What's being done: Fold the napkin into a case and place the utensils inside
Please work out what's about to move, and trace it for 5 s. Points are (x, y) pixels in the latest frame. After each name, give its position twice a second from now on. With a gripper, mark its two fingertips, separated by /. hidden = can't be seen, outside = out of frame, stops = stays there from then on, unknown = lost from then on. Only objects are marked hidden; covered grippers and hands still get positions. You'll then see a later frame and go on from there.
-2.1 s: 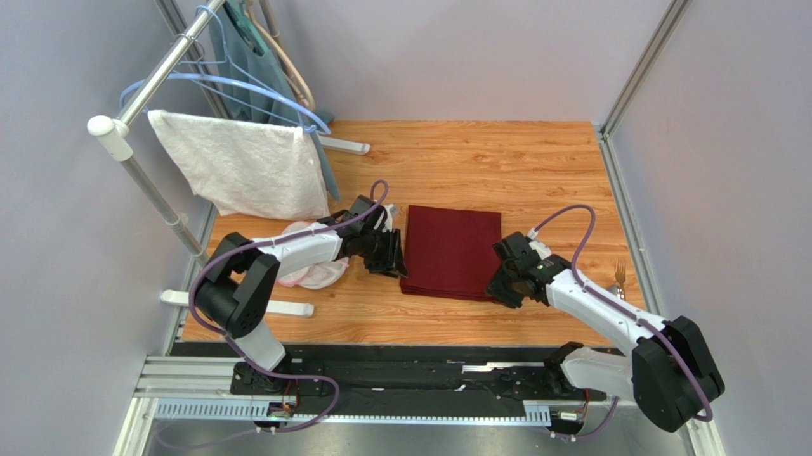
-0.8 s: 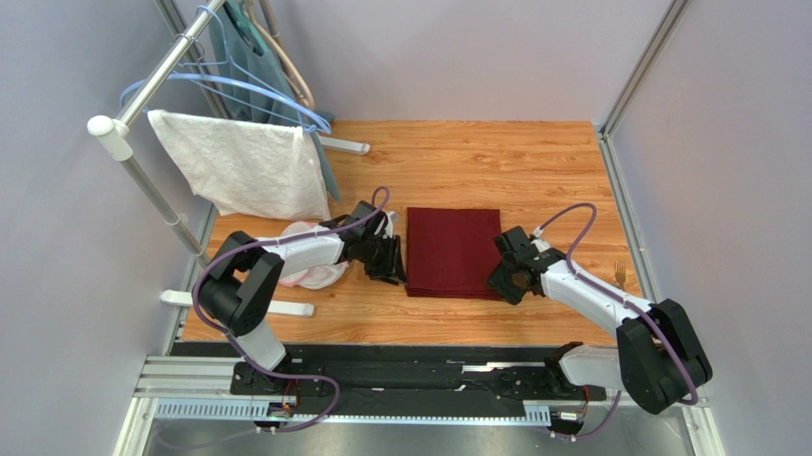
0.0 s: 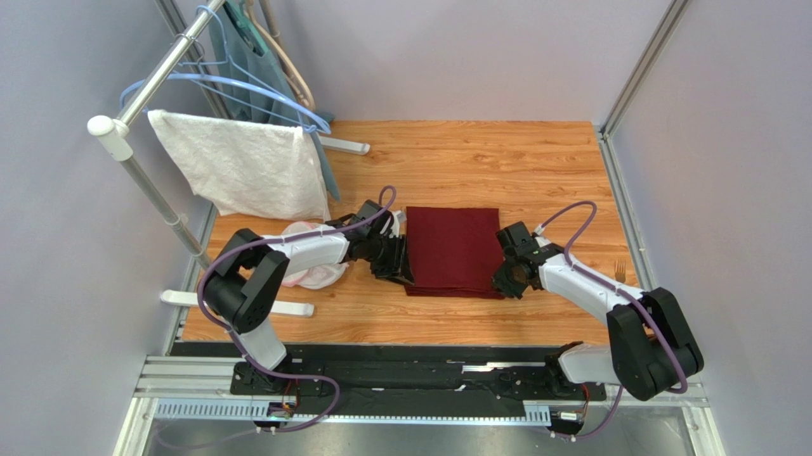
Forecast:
robot's left gripper: (405, 282)/(414, 282) (406, 280)/(415, 279) (413, 277)/(413, 277) (412, 285)/(412, 285) (408, 293)/(408, 293) (407, 285)/(410, 285) (399, 295)/(405, 295) (415, 253)/(415, 253) (409, 267)/(409, 267) (410, 221)/(410, 221) (404, 234)/(404, 234)
robot's right gripper: (495, 287)/(498, 290) (497, 287)/(497, 287) (497, 287)/(497, 287) (501, 280)/(501, 280) (497, 290)/(504, 294) (484, 277)/(491, 280) (492, 291)/(496, 293) (460, 215)/(474, 222) (470, 211)/(476, 217) (441, 212)/(452, 216) (400, 255)/(400, 255)

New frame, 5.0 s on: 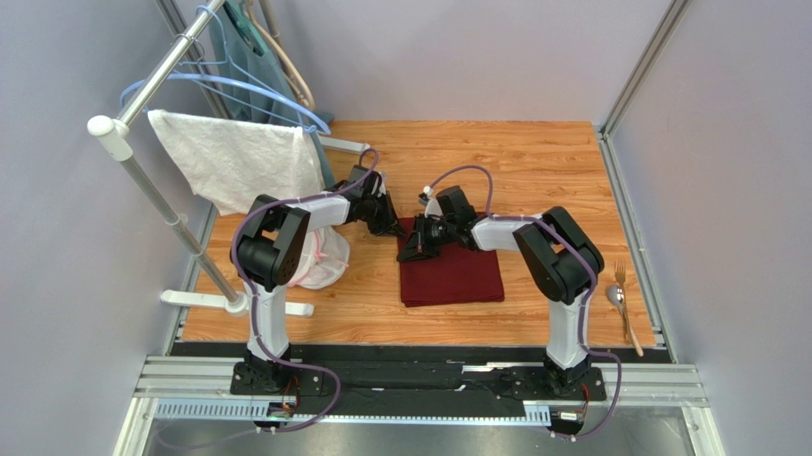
robot's left gripper: (404, 234)/(404, 234) (406, 232)/(406, 232) (404, 230)/(405, 230) (425, 251)/(427, 251) (416, 281)/(417, 281) (417, 280)/(418, 280) (415, 281)/(417, 282) (419, 291)/(420, 291) (420, 296)/(424, 297) (396, 265)/(401, 265) (391, 272)/(395, 272)
robot's right gripper: (398, 257)/(398, 258) (397, 287)/(397, 287) (414, 320)/(415, 321) (497, 269)/(514, 279) (500, 286)/(508, 291) (494, 289)/(500, 291) (495, 285)/(496, 286) (500, 282)/(500, 282) (498, 282)/(498, 282) (428, 238)/(428, 238) (416, 236)/(416, 236)

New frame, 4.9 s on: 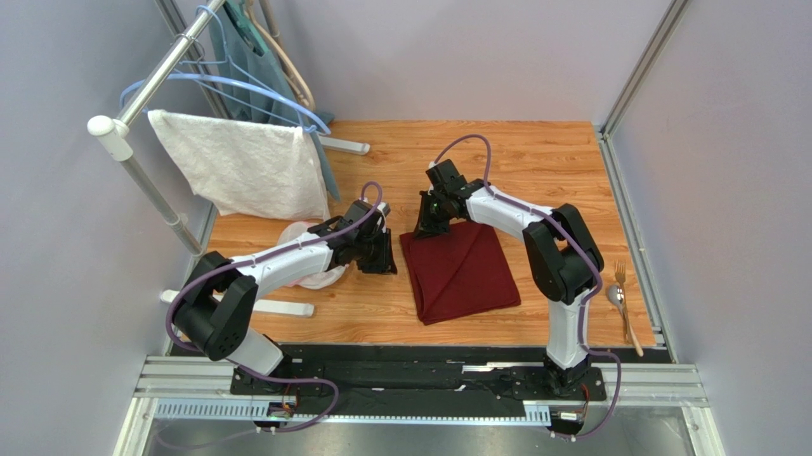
robot's left gripper: (391, 271)/(395, 271) (395, 273)/(400, 273) (428, 241)/(432, 241) (412, 242)/(415, 241) (411, 237)/(415, 237) (419, 284)/(419, 284) (422, 307)/(422, 307) (417, 294)/(417, 294) (424, 305)/(424, 305) (413, 302)/(413, 302) (435, 297)/(435, 297)
robot's right gripper: (416, 236)/(416, 236) (406, 233)/(418, 235) (464, 226)/(477, 230) (473, 227)/(477, 229) (471, 220)/(474, 222) stops

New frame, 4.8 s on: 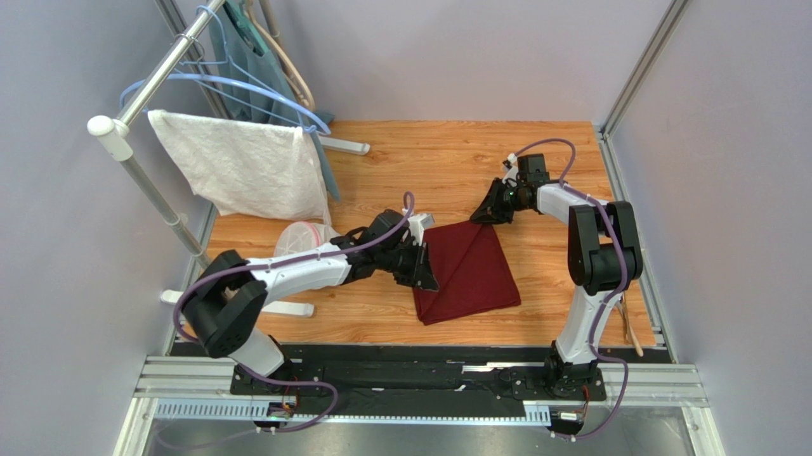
robot's left gripper: (438, 289)/(438, 289) (424, 307)/(424, 307) (421, 308)/(425, 309) (430, 299)/(431, 300) (425, 310)/(426, 310) (417, 300)/(431, 303) (390, 242)/(410, 240) (399, 245)/(409, 244) stops
robot's right gripper: (473, 218)/(475, 219) (473, 219)/(474, 220) (475, 215)/(477, 216) (453, 240)/(457, 242) (455, 247)/(459, 251) (485, 196)/(493, 204) (444, 251)/(465, 254) (421, 291)/(442, 284) (407, 316)/(422, 305) (416, 317)/(425, 311) (420, 321)/(429, 313)

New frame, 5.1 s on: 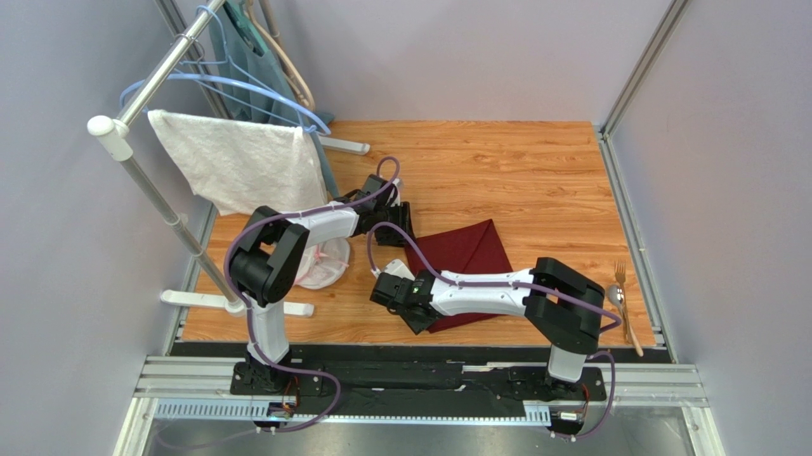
dark red napkin: (463, 275) (463, 275) (463, 275) (464, 275) (464, 275) (464, 275) (461, 275) (388, 287) (367, 283) (389, 278) (410, 278)
robot's left gripper: (403, 245)/(415, 244) (400, 247)/(415, 245) (394, 256)/(412, 253) (405, 258)/(420, 253) (407, 255)/(420, 250) (405, 254)/(419, 248) (410, 250)/(410, 250) (369, 231)/(369, 231) (367, 203)/(367, 203) (430, 234)/(430, 234) (455, 236)/(455, 236)
robot's right gripper: (422, 323)/(431, 315) (426, 321)/(428, 319) (428, 319)/(428, 319) (430, 312)/(430, 312) (431, 307)/(431, 307) (431, 305)/(431, 305) (429, 304)/(429, 304) (369, 311)/(369, 311) (364, 290)/(364, 290) (433, 302)/(433, 302) (454, 306)/(454, 306)

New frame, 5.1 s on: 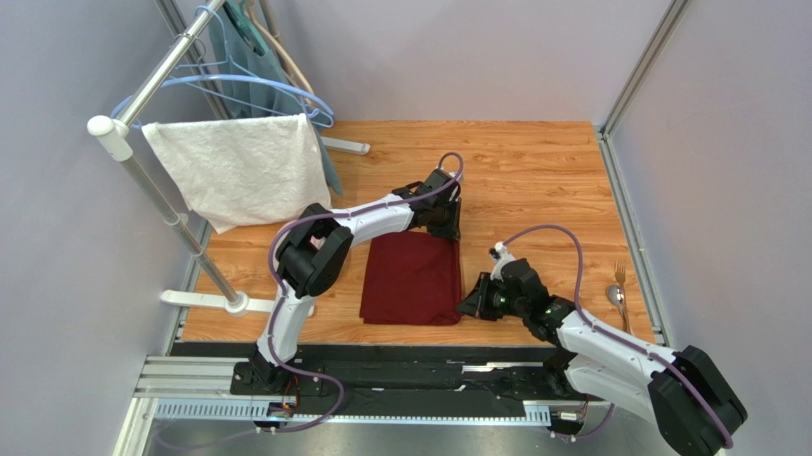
robot's left gripper: (455, 235)/(458, 236) (441, 201)/(461, 204) (446, 271)/(458, 275) (468, 249)/(473, 251) (462, 246)/(470, 248) (462, 245)/(462, 245) (470, 239)/(470, 239) (450, 246)/(468, 249) (454, 314)/(466, 321) stops
robot's right gripper: (457, 310)/(457, 310) (471, 281)/(494, 290) (476, 252)/(476, 252) (470, 249)/(470, 249) (471, 248)/(471, 248) (469, 247)/(469, 247) (468, 246)/(468, 246) (477, 250)/(477, 250) (476, 309)/(478, 310) (470, 319)/(470, 319) (469, 322)/(469, 322)

